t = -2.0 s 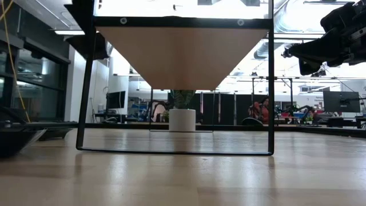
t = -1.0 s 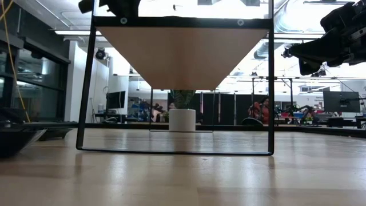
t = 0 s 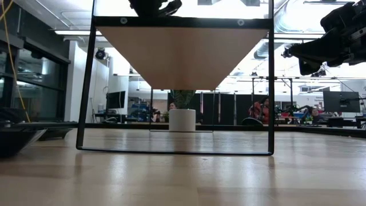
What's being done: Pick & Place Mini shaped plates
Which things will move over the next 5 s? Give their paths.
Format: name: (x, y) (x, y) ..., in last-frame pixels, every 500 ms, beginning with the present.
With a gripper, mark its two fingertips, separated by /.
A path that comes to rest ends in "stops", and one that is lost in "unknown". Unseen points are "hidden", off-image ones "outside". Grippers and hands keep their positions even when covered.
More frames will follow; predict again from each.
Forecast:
robot's left gripper: (170, 36)/(170, 36) (173, 43)/(173, 43) (168, 46)/(168, 46) (170, 46)/(170, 46) (171, 49)/(171, 49) (172, 52)/(171, 52) (174, 50)/(169, 52) (174, 45)/(169, 48) (171, 44)/(167, 46) (147, 26)/(142, 27) (112, 11)/(111, 6)

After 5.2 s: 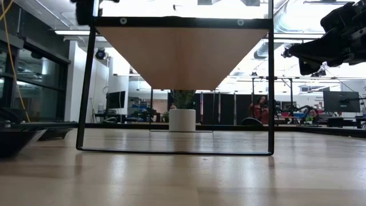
small black shaped plate: (50, 134) (50, 134) (50, 134) (50, 134) (50, 134) (50, 134) (50, 133) (51, 132) (53, 132) (61, 117) (71, 98)
robot's left gripper: (102, 21)/(102, 17) (64, 68)/(66, 66) (47, 86)/(49, 83) (50, 96)/(55, 95) (47, 113)/(53, 112) (39, 114)/(46, 113) (38, 118)/(45, 117) (42, 118)/(42, 117) (48, 112)/(48, 112) (56, 95)/(56, 95) (69, 77)/(69, 77)

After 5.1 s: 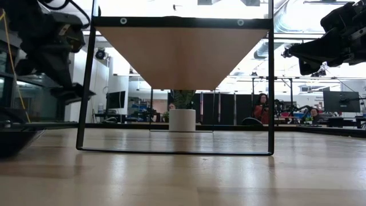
small black shaped plate: (73, 94) (95, 59) hidden (160, 21) hidden hidden hidden hidden hidden hidden hidden
robot's left gripper: (71, 73)/(71, 73) (95, 36)/(95, 36) (116, 17)/(116, 17) (156, 7)/(156, 7) (181, 10)/(181, 10) (180, 15)/(180, 15) (187, 28)/(187, 28) (186, 37)/(186, 37) (183, 41)/(183, 41) (182, 42)/(185, 39) (177, 40)/(183, 33)

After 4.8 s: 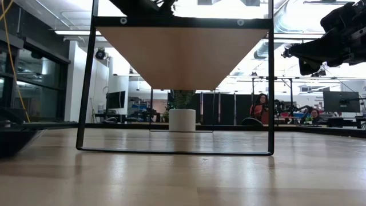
glossy black mini dish: (10, 143) (10, 143) (10, 143) (10, 143) (10, 143) (10, 143) (10, 143) (11, 142) (14, 142) (16, 140) (28, 103)
robot's left gripper: (181, 42)/(187, 35) (164, 41)/(170, 35) (120, 35)/(125, 30) (83, 31)/(84, 25) (38, 59)/(34, 54) (2, 97)/outside outside (11, 120)/(7, 117) (14, 118)/(14, 118) (14, 118)/(14, 118) (22, 87)/(22, 87)

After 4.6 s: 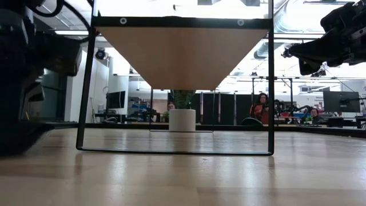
glossy black mini dish: (17, 139) (32, 90) (47, 42) (81, 16) (121, 8) (157, 1) (173, 5) (172, 11) (168, 15) (167, 22) (166, 25)
robot's left gripper: (16, 115)/(16, 115) (28, 77)/(28, 77) (49, 35)/(49, 35) outside outside outside (165, 3)/(165, 3) (159, 16)/(159, 16) (153, 17)/(153, 17) (153, 19)/(154, 18) (151, 22)/(156, 16)

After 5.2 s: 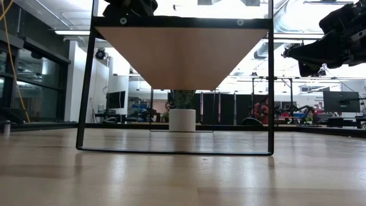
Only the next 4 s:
robot's left gripper: (149, 23)/(156, 14) (147, 26)/(161, 3) (118, 4)/outside (101, 14)/(101, 13) (96, 29)/(96, 29) (92, 18)/(92, 18) (94, 36)/(94, 36) (89, 37)/(89, 37) (88, 39)/(88, 39)

